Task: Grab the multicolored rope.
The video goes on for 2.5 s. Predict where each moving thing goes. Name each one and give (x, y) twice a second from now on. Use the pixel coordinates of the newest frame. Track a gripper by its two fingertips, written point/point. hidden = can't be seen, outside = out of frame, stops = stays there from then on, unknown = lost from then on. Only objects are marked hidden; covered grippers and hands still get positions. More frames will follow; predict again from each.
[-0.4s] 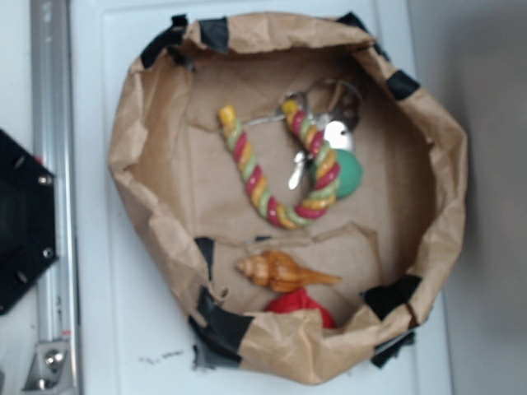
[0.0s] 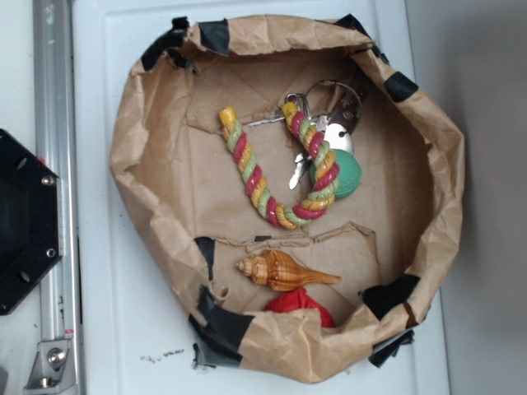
black robot gripper: outside outside (344, 171)/(343, 270) (335, 149)/(339, 245) (317, 141)/(323, 236) (303, 135)/(310, 229)

